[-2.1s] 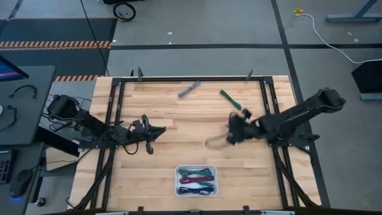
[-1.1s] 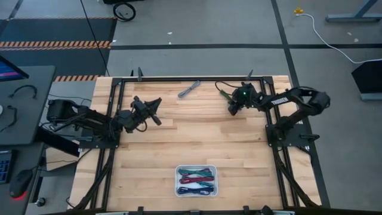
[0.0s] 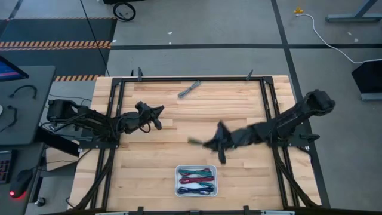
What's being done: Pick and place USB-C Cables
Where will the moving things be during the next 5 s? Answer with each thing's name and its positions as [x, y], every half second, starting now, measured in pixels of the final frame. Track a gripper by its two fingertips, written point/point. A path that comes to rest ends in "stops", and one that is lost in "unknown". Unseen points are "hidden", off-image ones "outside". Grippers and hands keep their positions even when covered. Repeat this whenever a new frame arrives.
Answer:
green bundled cable: [202, 143] [199, 161] [197, 179] [196, 188] stops
gray bundled cable: [189, 89] [189, 89] [189, 89] [189, 89] [189, 89] [189, 89] [189, 89] [189, 89] [187, 91] [191, 124] [194, 178]
robot's left gripper: [164, 107]/[164, 107] [170, 126]/[170, 127] [170, 130]/[170, 130] [169, 126]/[169, 127] [169, 125]/[169, 125] [177, 100]/[177, 101] [182, 92]/[185, 98] [179, 93]/[182, 98] [174, 91]/[174, 92] [175, 124]/[175, 125] [180, 175]/[179, 176]
robot's right gripper: [203, 145]/[203, 144] [193, 186]/[193, 185] [197, 187]/[197, 185] [197, 192]/[196, 186] [214, 161]/[214, 155] [220, 130]/[221, 127] [220, 126]/[222, 123] [221, 122]/[222, 119] [220, 124]/[222, 121] [221, 135]/[222, 132] [222, 136]/[223, 133]

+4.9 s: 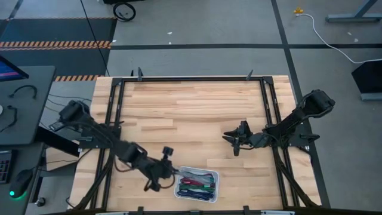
robot's left gripper: [177, 171]/[176, 172] [182, 179]/[181, 180] [184, 175]/[183, 180] [175, 167]/[175, 175] [174, 182]/[174, 188] [176, 182]/[176, 187] [178, 179]/[178, 184] [175, 176]/[175, 180] [164, 165]/[164, 170] [164, 136]/[164, 136] [156, 122]/[156, 122]
robot's right gripper: [222, 136]/[223, 133] [222, 136]/[223, 133] [222, 137]/[223, 133] [222, 148]/[222, 144] [229, 184]/[228, 181] [219, 188]/[219, 186] [214, 177]/[214, 175] [217, 180]/[216, 178] [230, 168]/[230, 166] [235, 146]/[235, 146] [236, 128]/[236, 127]

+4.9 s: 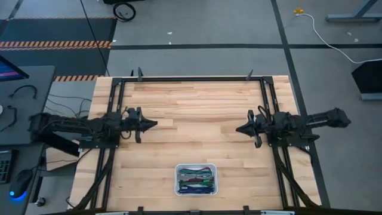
robot's left gripper: [157, 123]/[157, 123] [151, 119]/[151, 119] [149, 119]/[149, 119] [149, 120]/[149, 120] [149, 120]/[149, 120] [149, 119]/[149, 120] [148, 119]/[148, 120] [147, 128]/[147, 129] stops
robot's right gripper: [236, 131]/[236, 131] [239, 127]/[239, 127] [238, 119]/[238, 119] [238, 114]/[238, 114] [238, 119]/[238, 119] stops

